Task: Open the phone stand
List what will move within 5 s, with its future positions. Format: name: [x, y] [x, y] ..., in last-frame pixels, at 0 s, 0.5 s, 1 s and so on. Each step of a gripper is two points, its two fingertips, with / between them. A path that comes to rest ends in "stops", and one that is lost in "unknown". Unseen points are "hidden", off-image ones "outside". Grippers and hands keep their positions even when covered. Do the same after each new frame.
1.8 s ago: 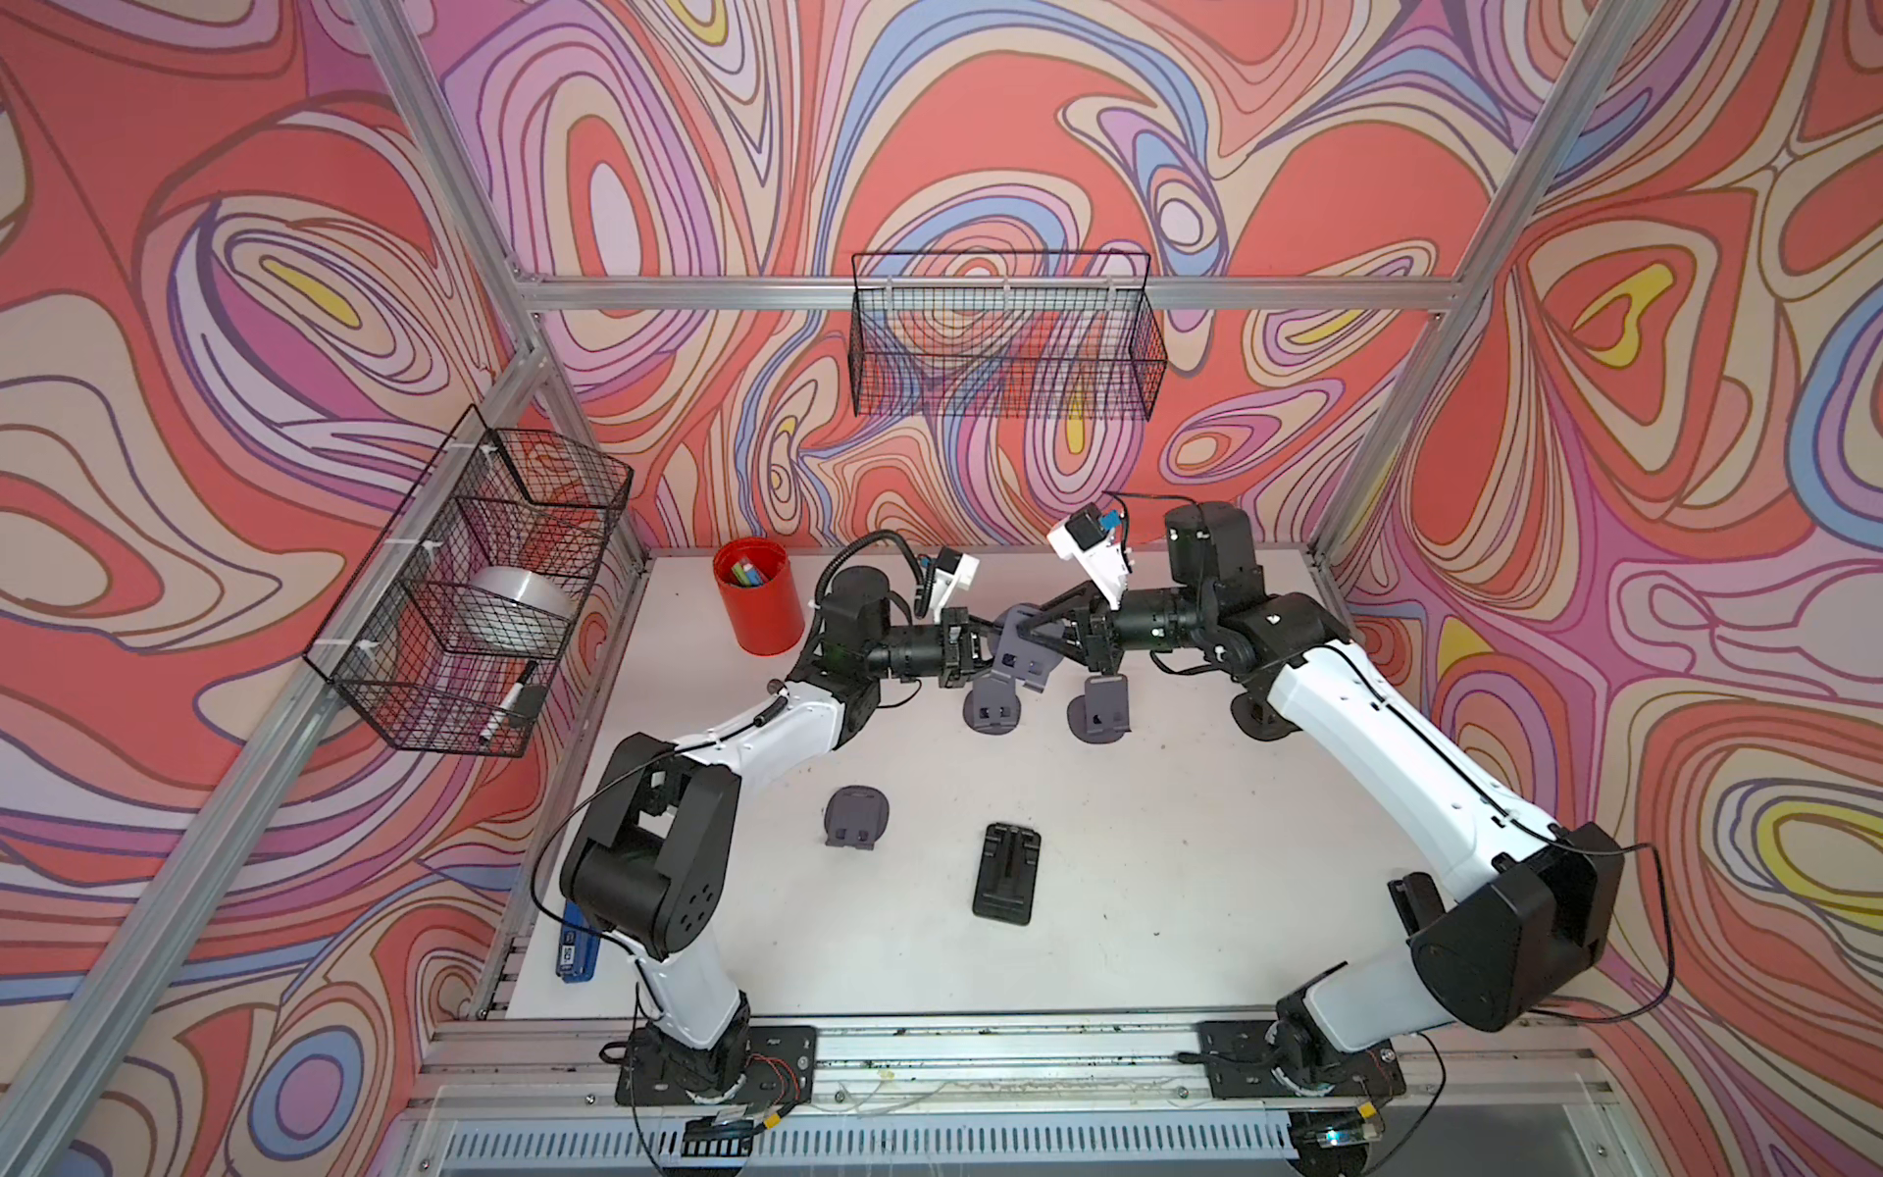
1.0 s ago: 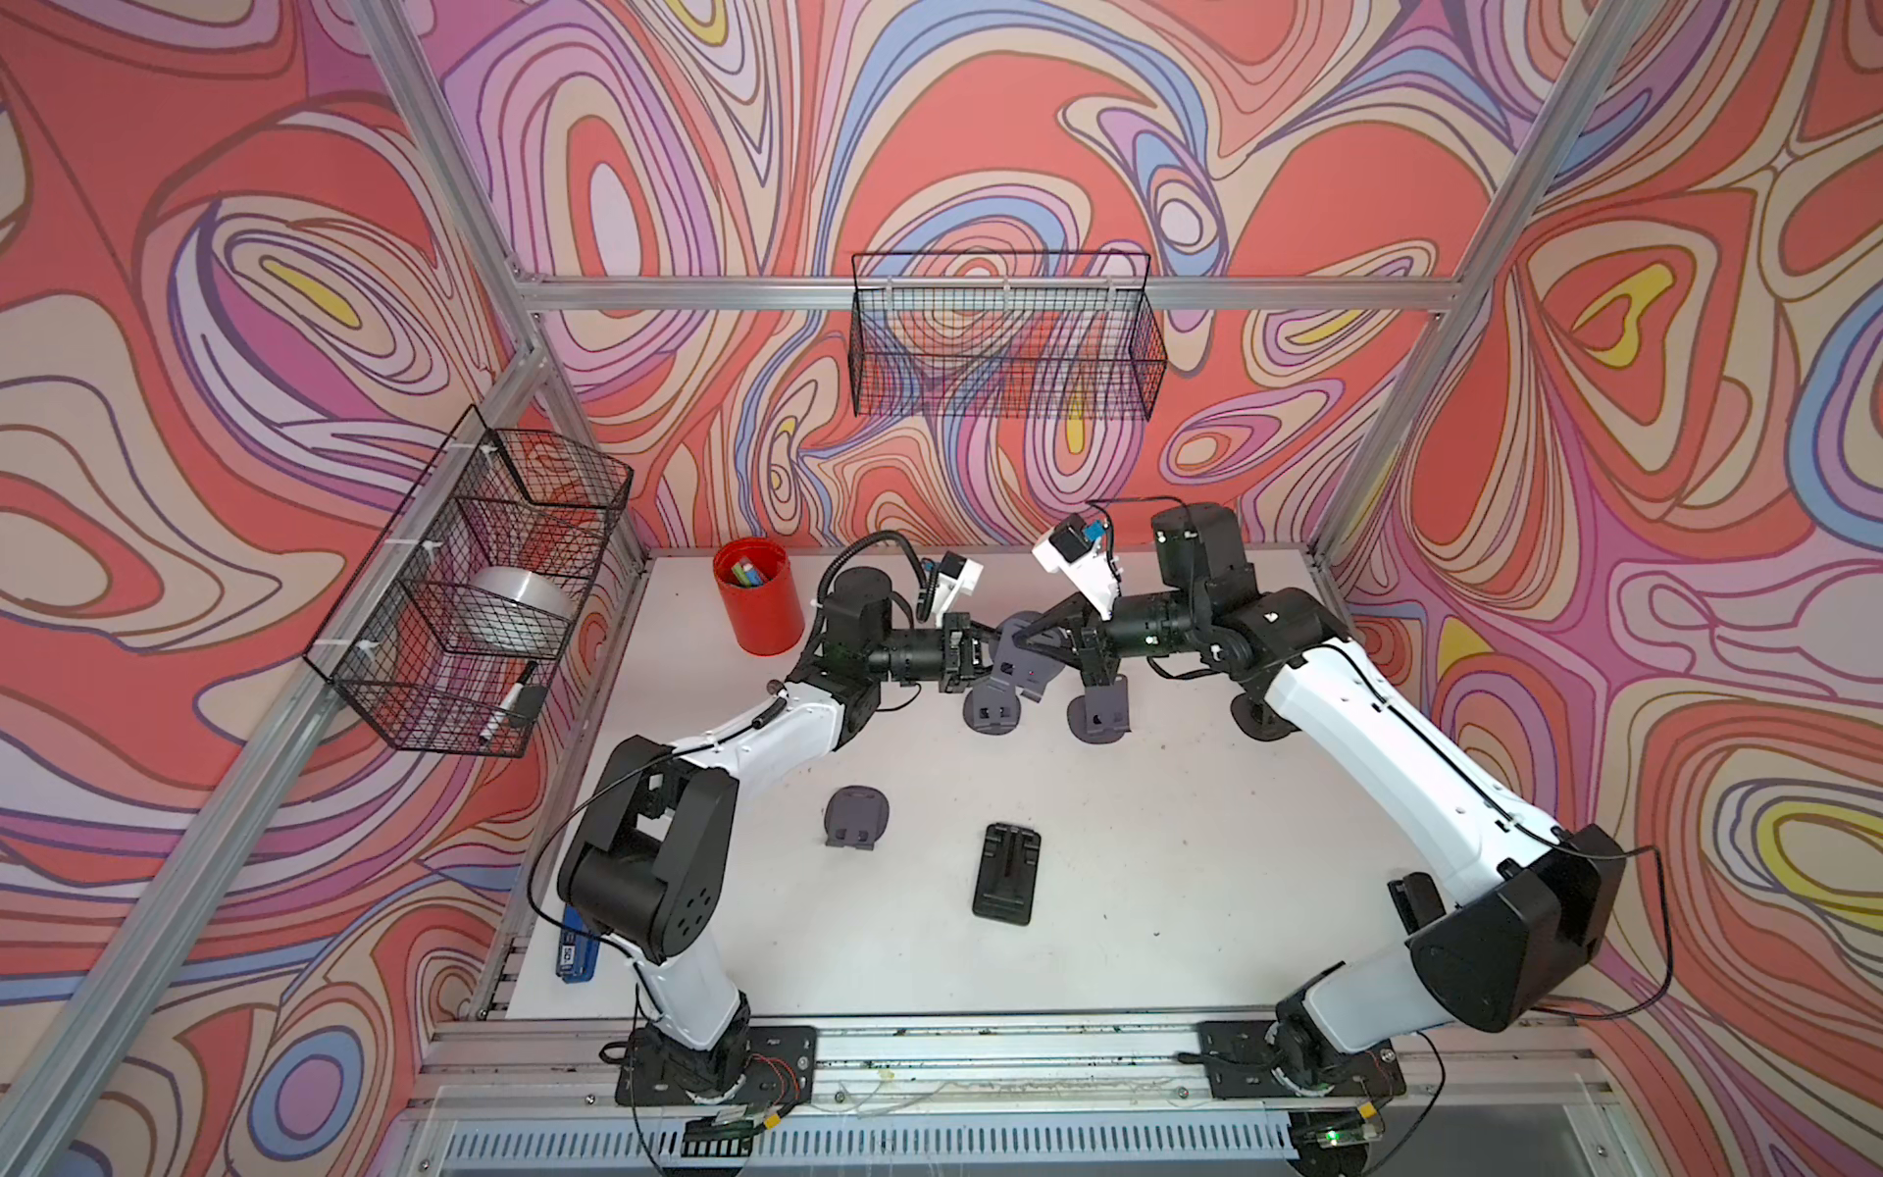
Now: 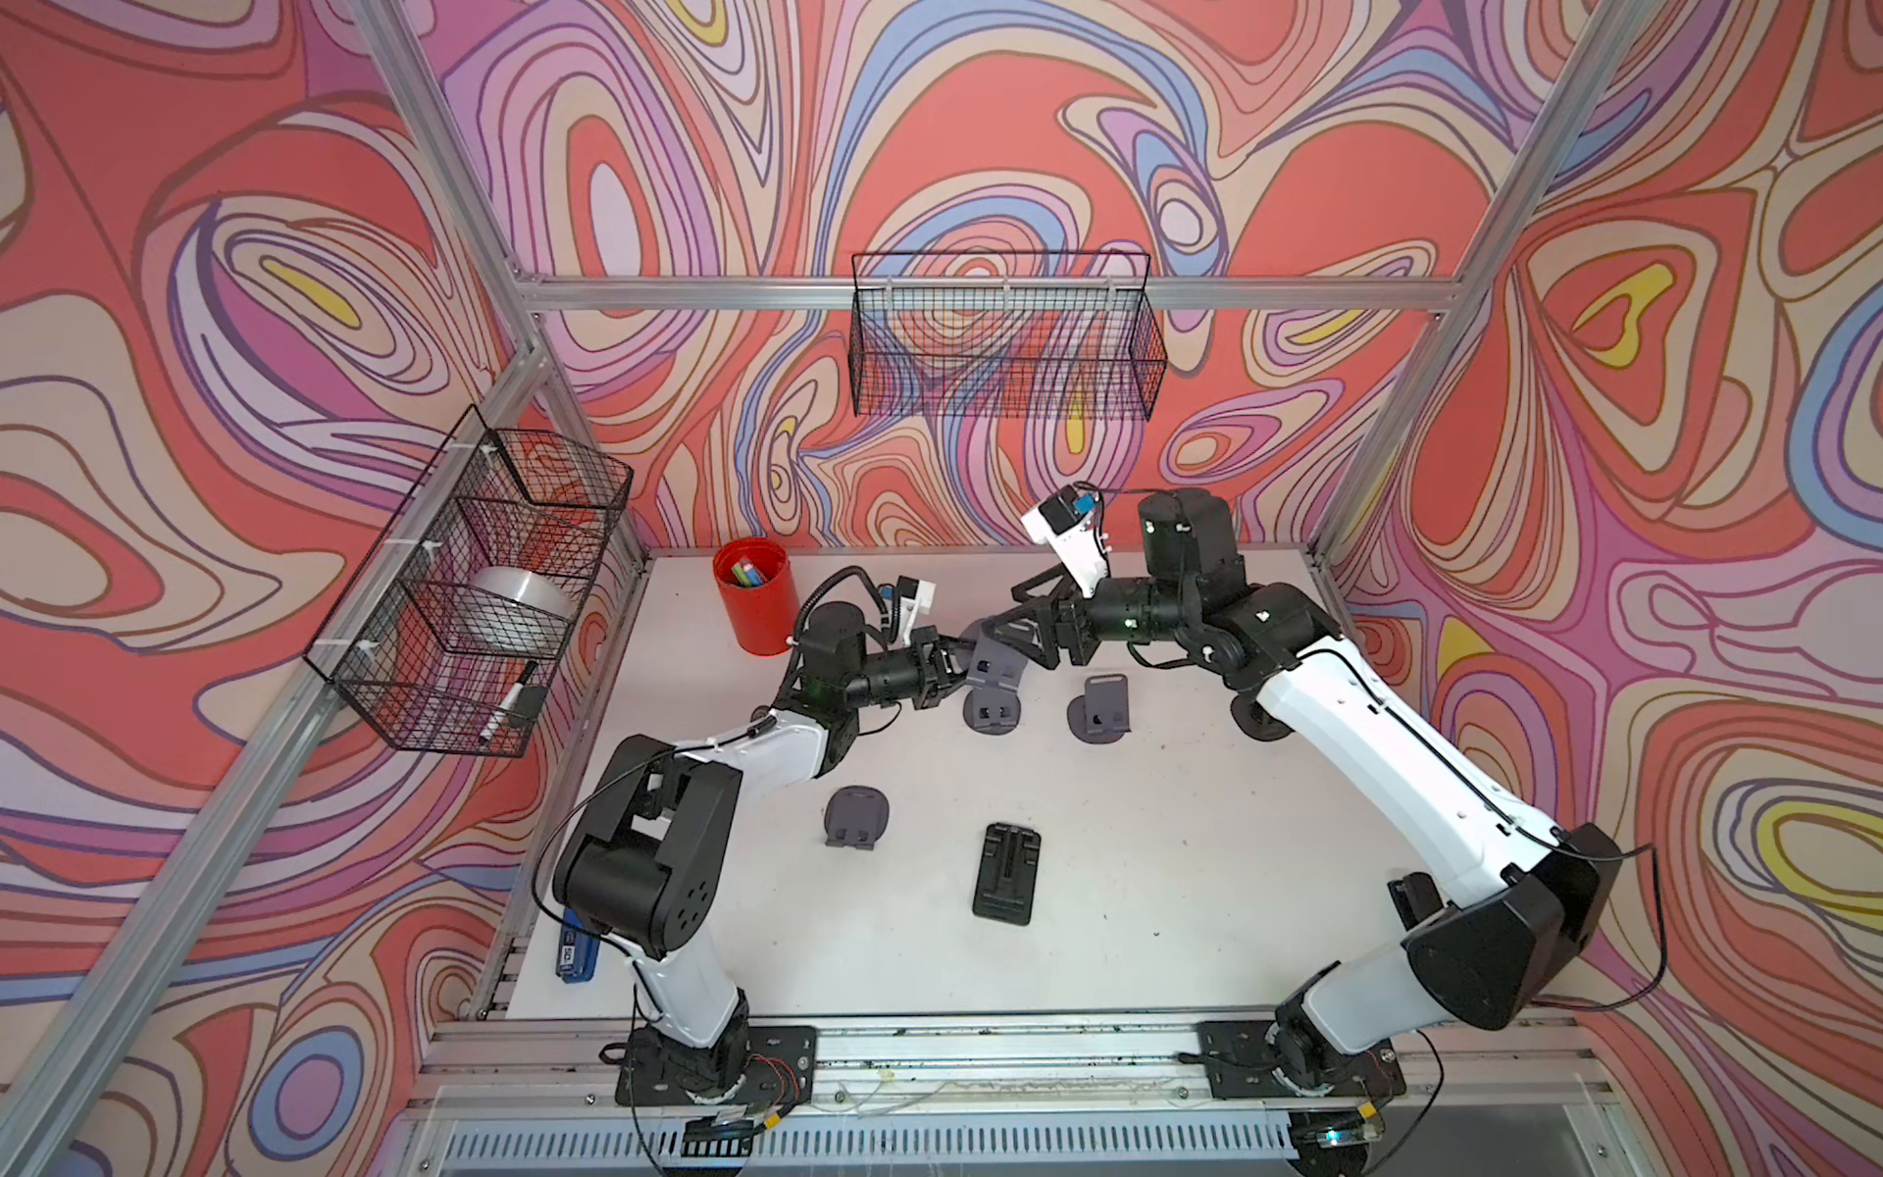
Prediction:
gray phone stand: [994, 653] [927, 639] [915, 671] [917, 679] [920, 687] [920, 693] stops
robot's left gripper: [996, 657]/[996, 656] [928, 647]/[928, 646] [910, 678]/[911, 678] [912, 695]/[912, 695] [910, 700]/[913, 696] [895, 700]/[903, 690] [890, 715]/[895, 708] [885, 718]/[893, 708] [856, 690]/[870, 678] [796, 696]/[818, 682] [777, 737]/[802, 720]
robot's right gripper: [984, 627]/[1012, 596] [992, 605]/[1026, 581] [993, 615]/[1029, 593] [999, 621]/[1035, 598] [998, 621]/[1035, 599] [997, 621]/[1032, 599] [995, 622]/[1030, 601] [993, 626]/[1027, 606] [984, 637]/[1024, 630] [898, 735]/[952, 742] [833, 790]/[893, 800]

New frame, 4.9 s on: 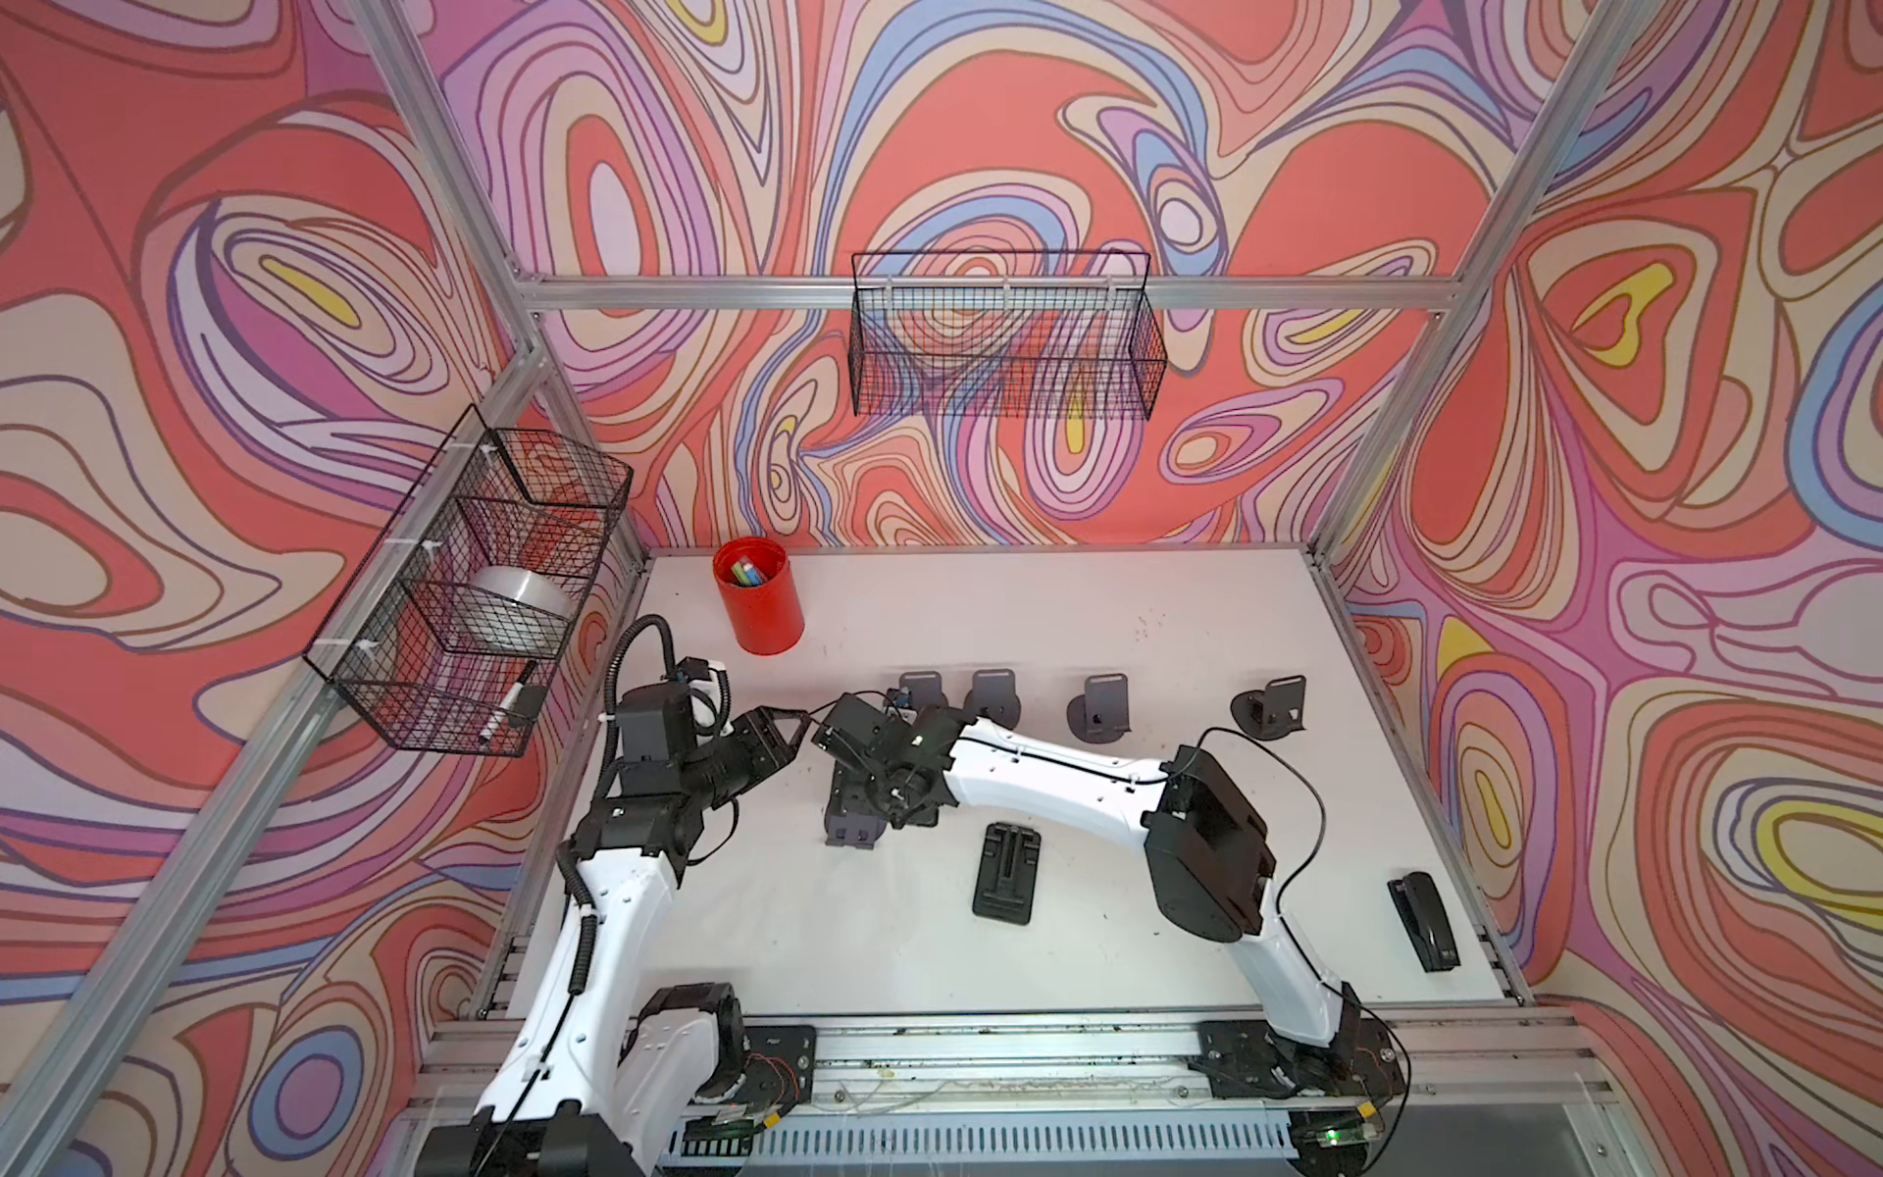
gray phone stand: [856, 818] [856, 818] [860, 818] [862, 818] [862, 818] [864, 818] [876, 820] [904, 809] [925, 776] [928, 747] [925, 739]
robot's left gripper: [780, 737]/[804, 720] [766, 740]/[790, 723] [765, 748]/[789, 729] [769, 754]/[792, 735] [773, 753]/[795, 734] [771, 752]/[792, 734] [762, 751]/[783, 732] [772, 752]/[790, 732] [837, 767]/[853, 753] [880, 783]/[889, 775] [899, 774]/[911, 766]
robot's right gripper: [843, 796]/[903, 804] [829, 807]/[888, 814] [837, 818]/[889, 823] [851, 815]/[891, 817] [858, 815]/[907, 816] [842, 808]/[902, 808] [856, 816]/[898, 815] [894, 823]/[938, 821] [901, 766]/[946, 767] [909, 736]/[953, 740] [902, 737]/[945, 741]

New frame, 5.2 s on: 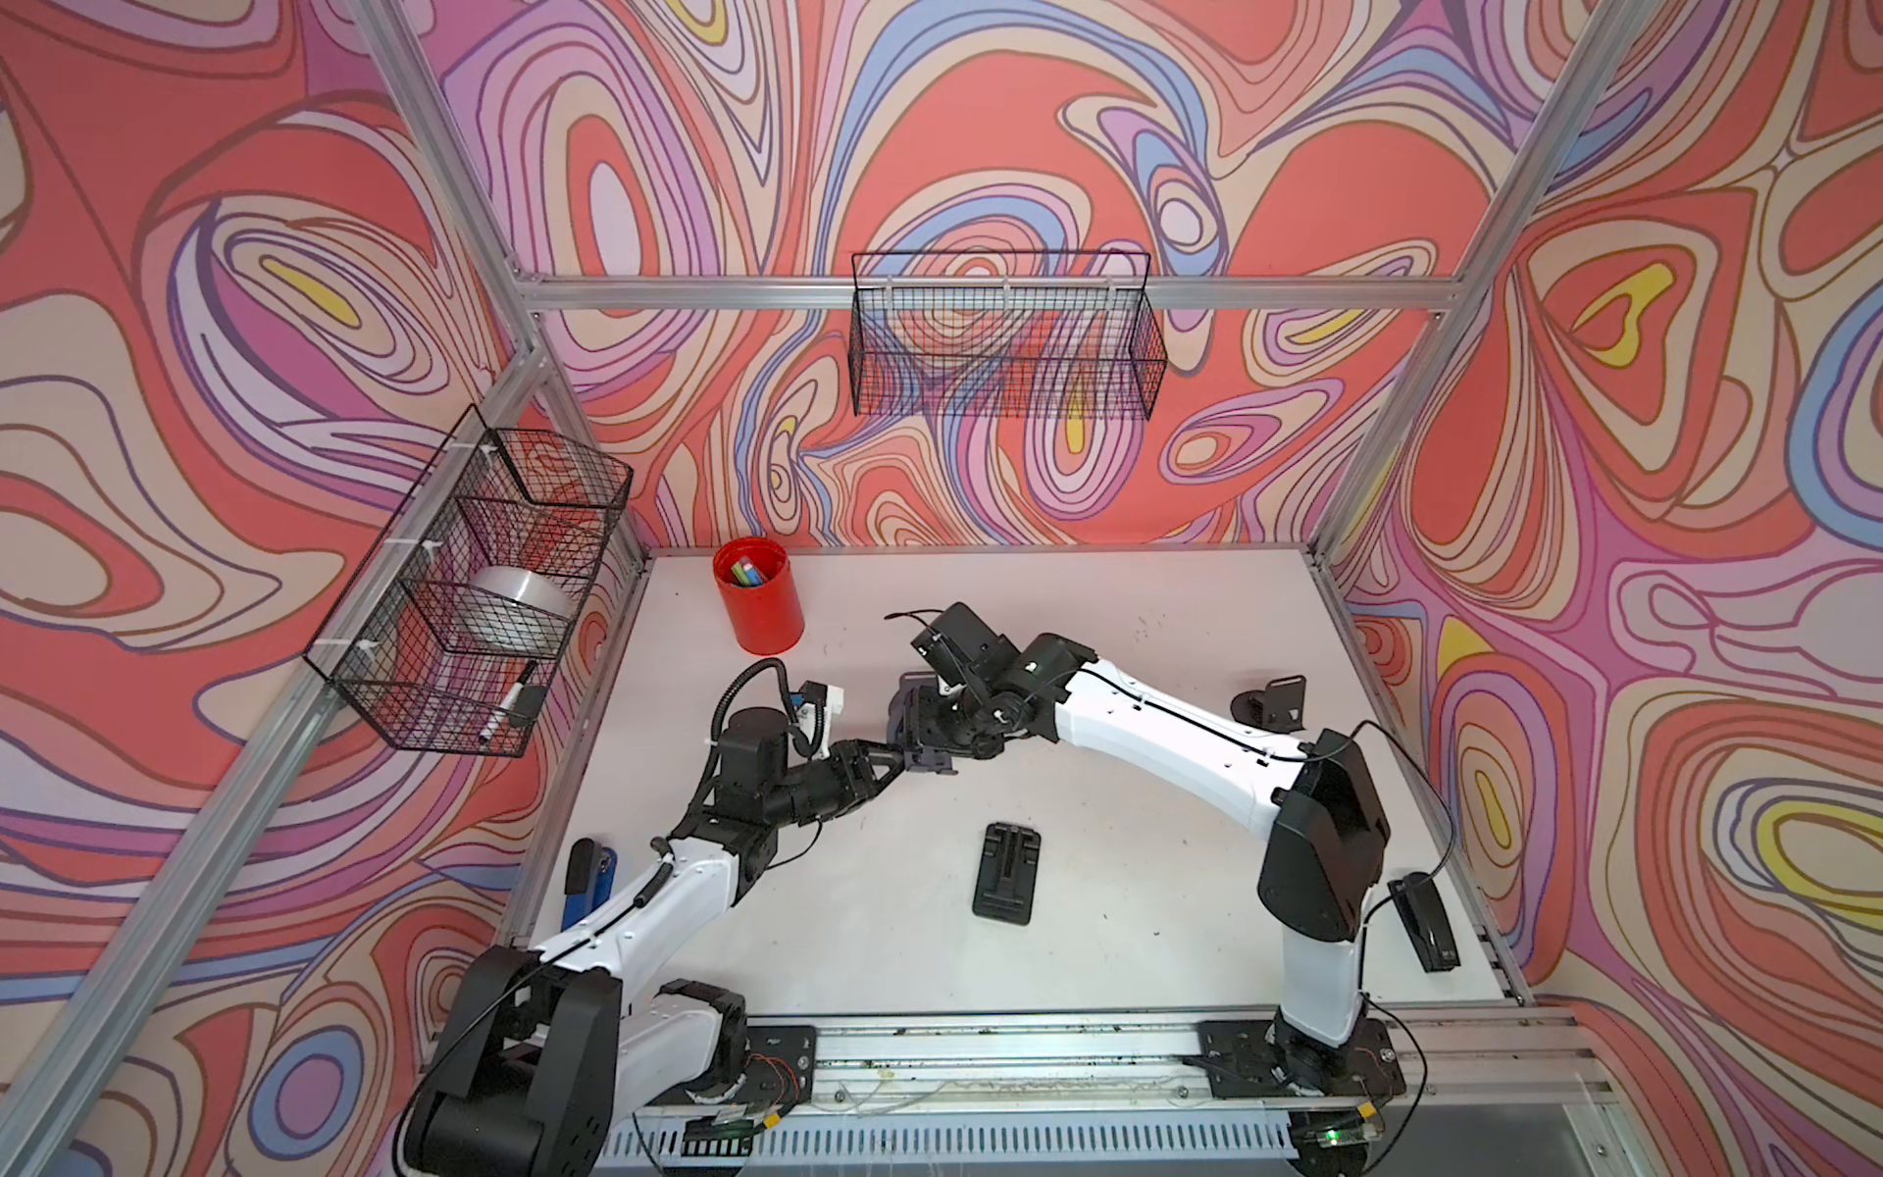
gray phone stand: [924, 739] [915, 730] [915, 721] [924, 721] [932, 719] [955, 712] [965, 707] stops
robot's left gripper: [901, 765]/[911, 758] [910, 752]/[913, 750] [915, 740]/[915, 739] [919, 740]/[919, 740] [920, 740]/[920, 741] [929, 735]/[936, 736] [946, 737]/[958, 738] [948, 714]/[961, 716] [953, 708]/[965, 710] stops
robot's right gripper: [900, 737]/[943, 742] [893, 729]/[935, 736] [897, 718]/[939, 726] [910, 718]/[951, 727] [920, 716]/[960, 728] [940, 711]/[979, 722] stops

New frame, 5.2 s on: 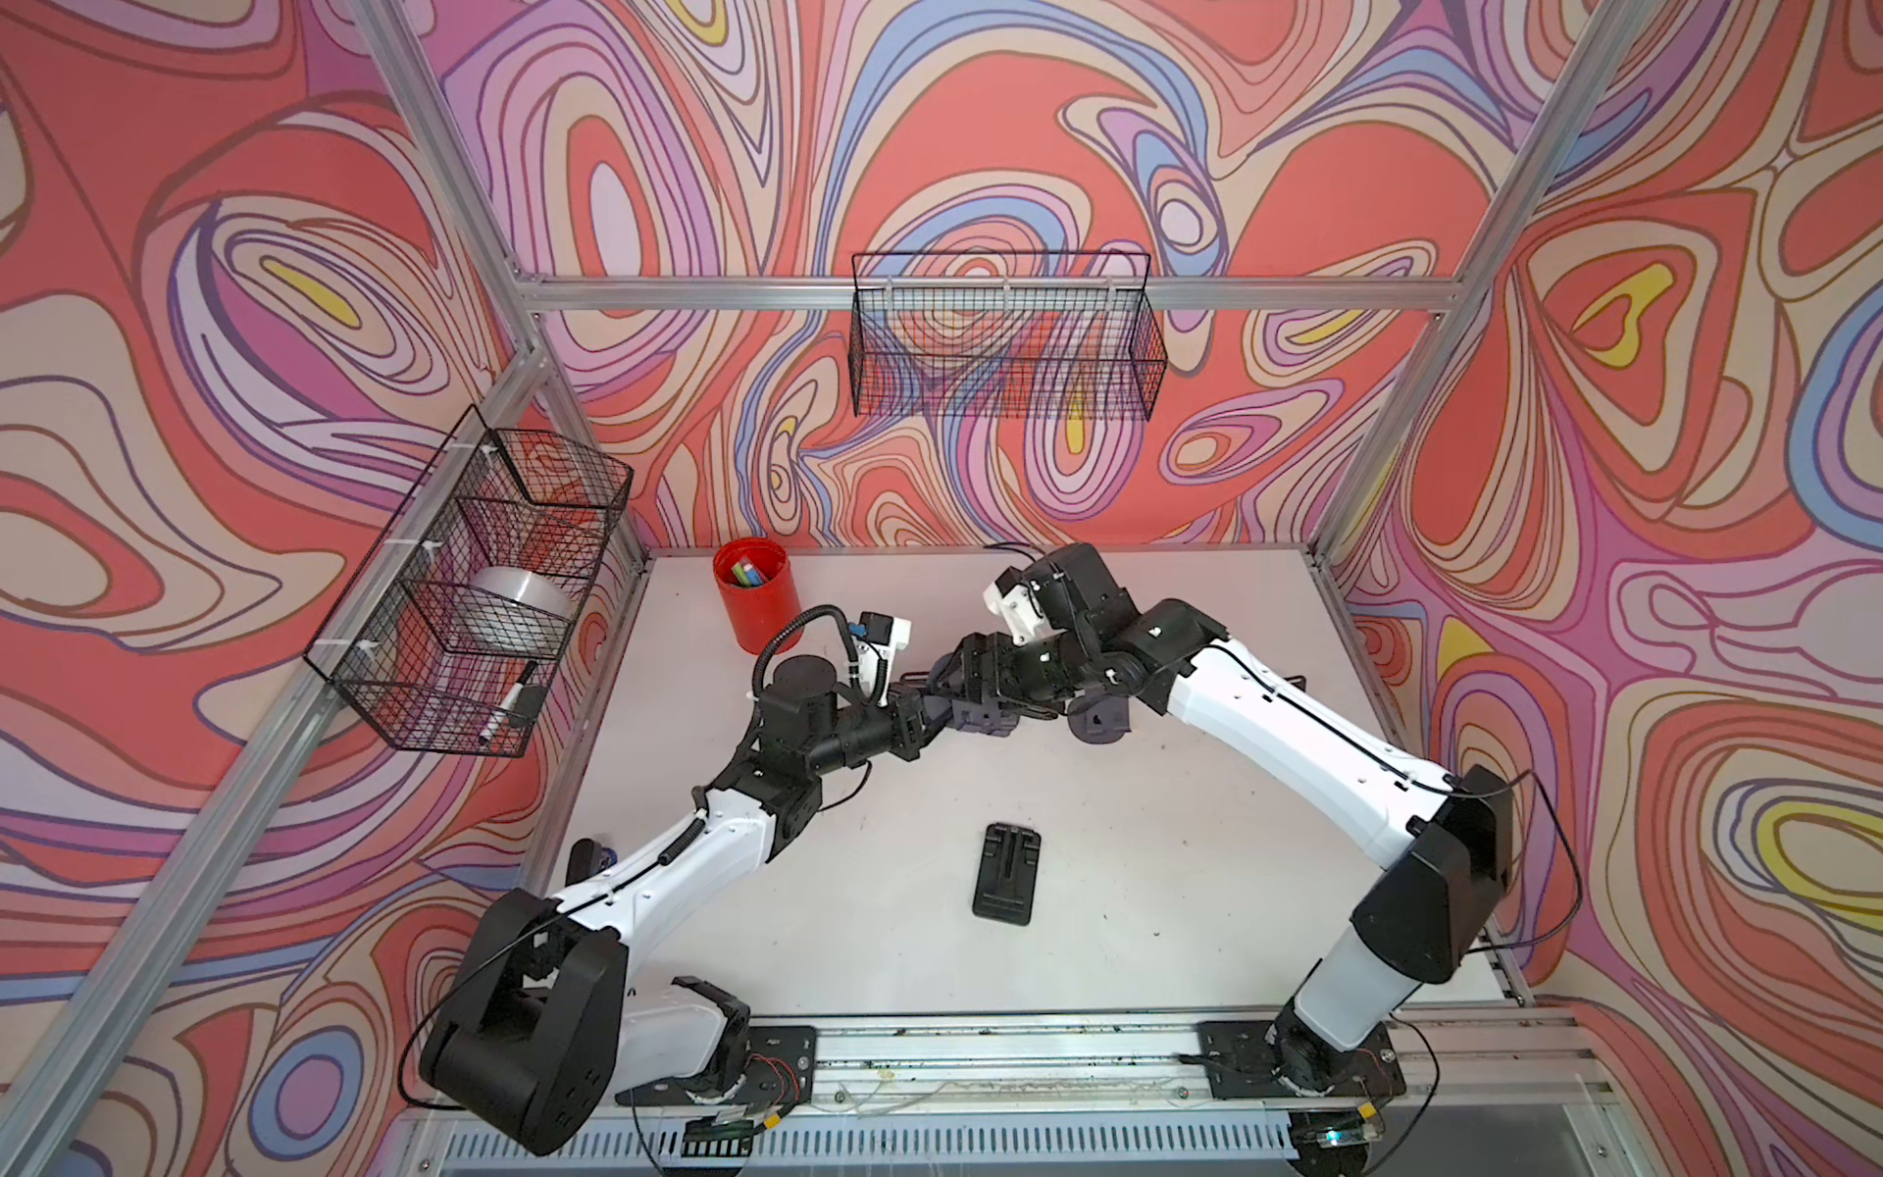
gray phone stand: [974, 694] [989, 689] [992, 671] [992, 667] [992, 665] [996, 655] [1001, 648] [1004, 651] [1006, 657] [1007, 668] [1009, 683]
robot's left gripper: [966, 696]/[967, 697] [991, 686]/[992, 686] [996, 665]/[997, 665] [998, 661]/[998, 661] [998, 661]/[999, 661] [1005, 657]/[1005, 657] [1005, 646]/[1006, 647] [1005, 654]/[1006, 654] [1020, 653]/[1020, 653] [1016, 673]/[1017, 673] [1017, 686]/[1017, 686]
robot's right gripper: [934, 686]/[985, 699] [1001, 641]/[1022, 653] [1006, 638]/[1020, 647] [1013, 639]/[1033, 649] [1013, 633]/[1028, 640] [1002, 629]/[1011, 635] [1000, 620]/[1004, 622] [1002, 624]/[1004, 625] [1019, 623]/[1021, 622] [1015, 640]/[1017, 637] [1015, 653]/[1017, 651]

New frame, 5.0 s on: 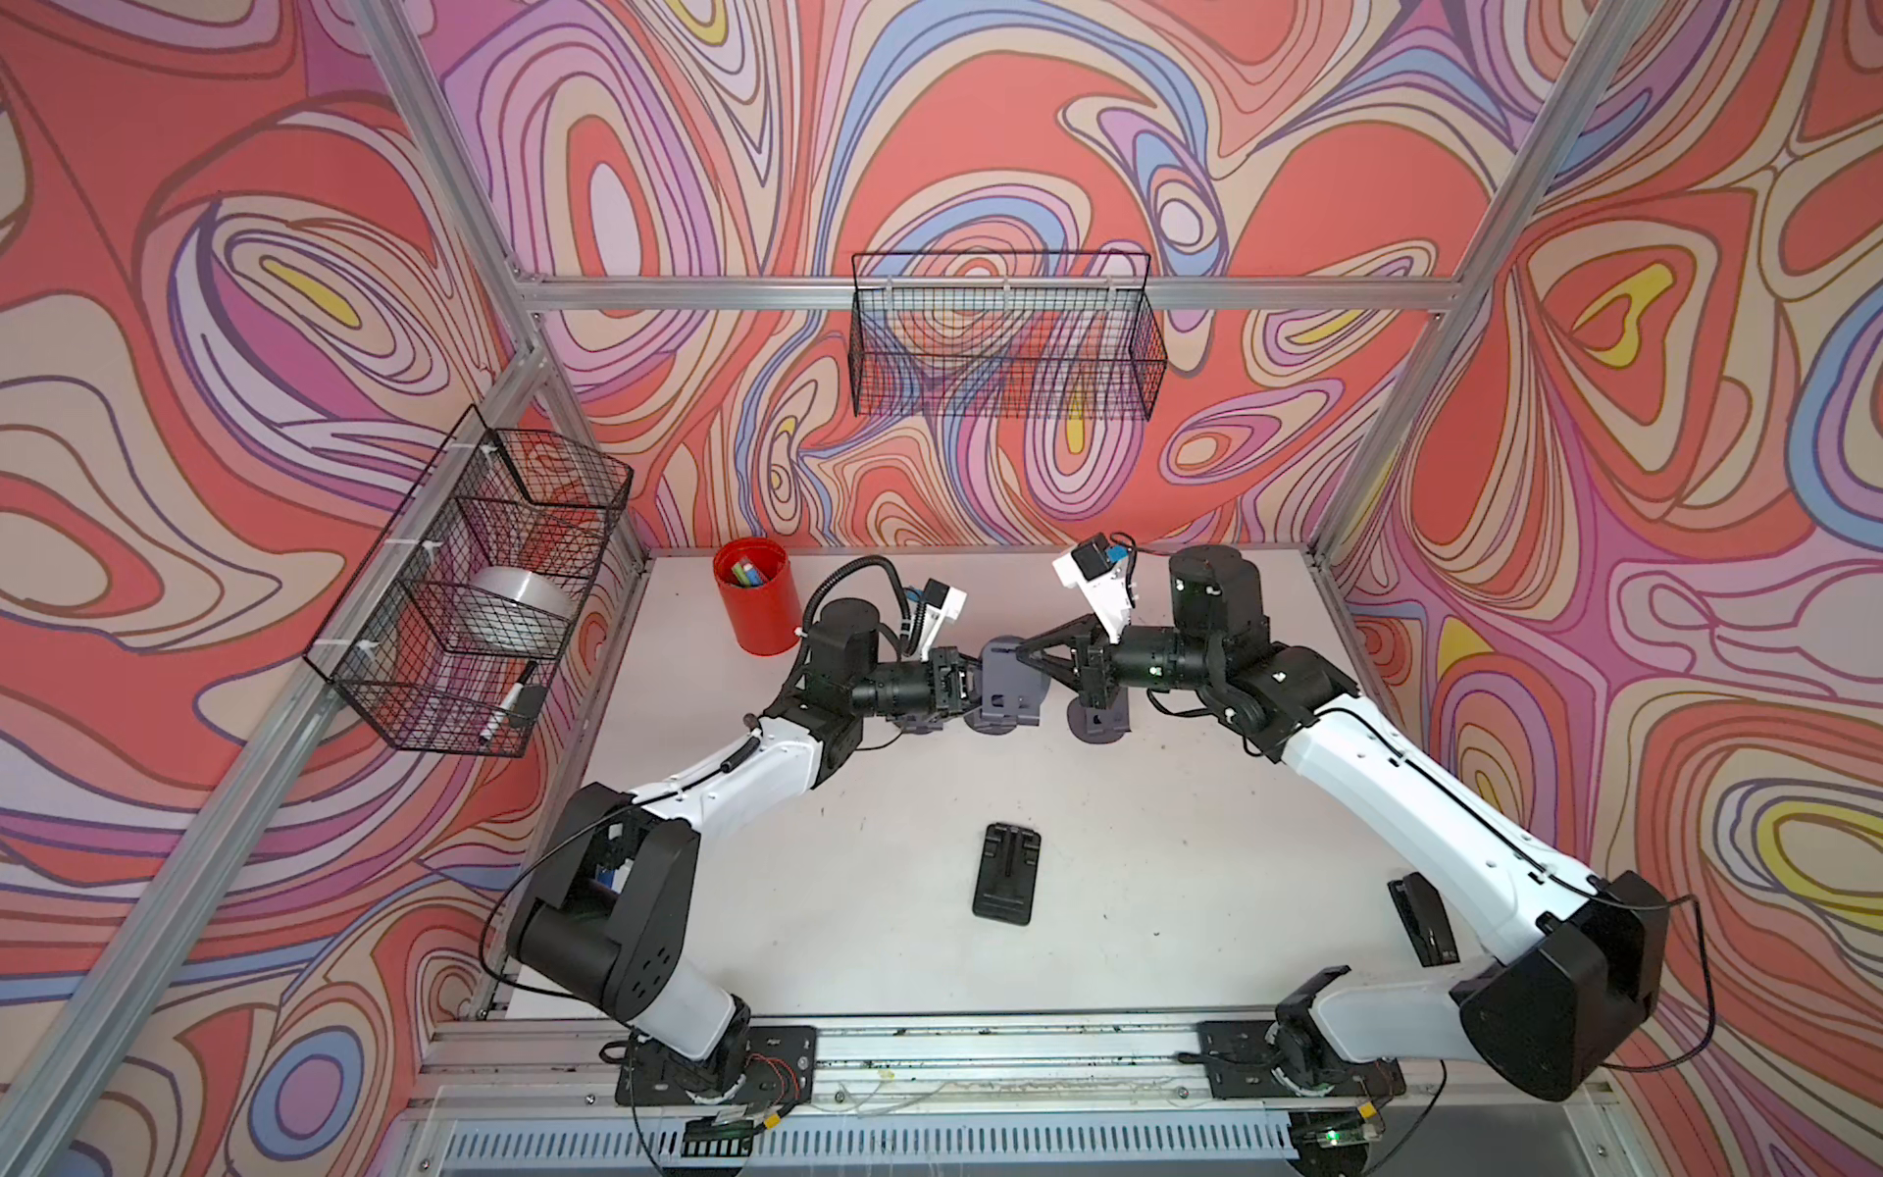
gray phone stand: [1009, 683] [1012, 687] [1012, 689] [1005, 690] [996, 695] [983, 694] [887, 684] [844, 697] stops
robot's left gripper: [1017, 686]/[1017, 686] [1018, 693]/[1018, 692] [1018, 693]/[1019, 693] [1012, 688]/[1012, 688] [991, 694]/[992, 693] [976, 698]/[977, 697] [877, 680]/[878, 679] [836, 710]/[837, 709] [836, 695]/[836, 694] [838, 709]/[838, 708] [838, 717]/[842, 710]
robot's right gripper: [1015, 653]/[1017, 651] [1017, 663]/[1018, 661] [1018, 663]/[1019, 662] [1014, 660]/[1015, 658] [981, 650]/[986, 636] [980, 635]/[988, 620] [987, 624]/[1002, 610] [1009, 610]/[1026, 599] stops

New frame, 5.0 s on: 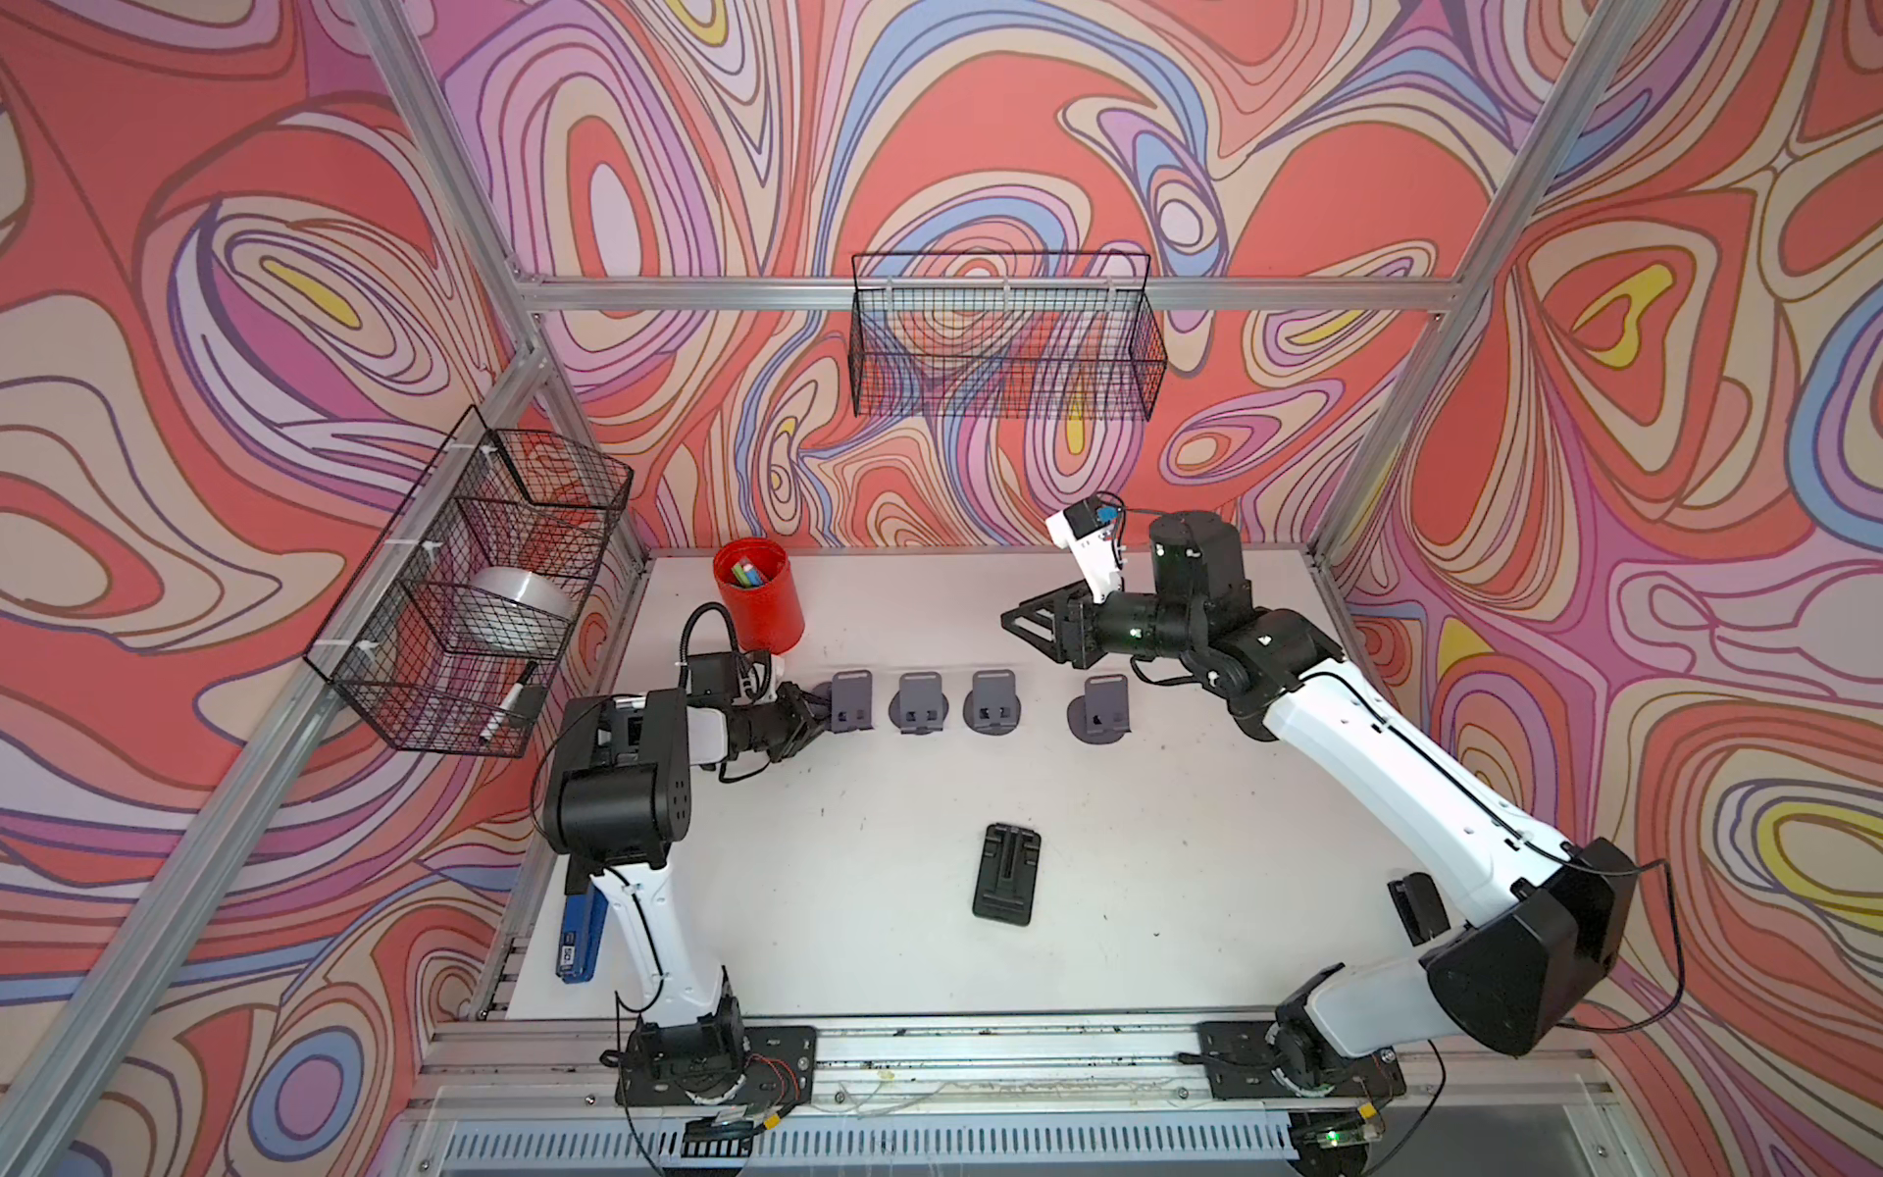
robot's left gripper: [838, 717]/[842, 710] [829, 719]/[839, 708] [803, 726]/[817, 714] [773, 688]/[799, 673] [766, 702]/[796, 691] [776, 715]/[804, 704] [780, 716]/[807, 705] [783, 718]/[811, 706] [810, 725]/[837, 715] stops
robot's right gripper: [1003, 619]/[1020, 610] [1002, 620]/[1019, 612] [1002, 622]/[1020, 614] [1010, 746]/[1055, 754] [987, 853]/[1062, 877] [987, 856]/[1028, 869] [994, 857]/[1024, 866] [1000, 861]/[1016, 865] [1022, 835]/[1039, 838] stops

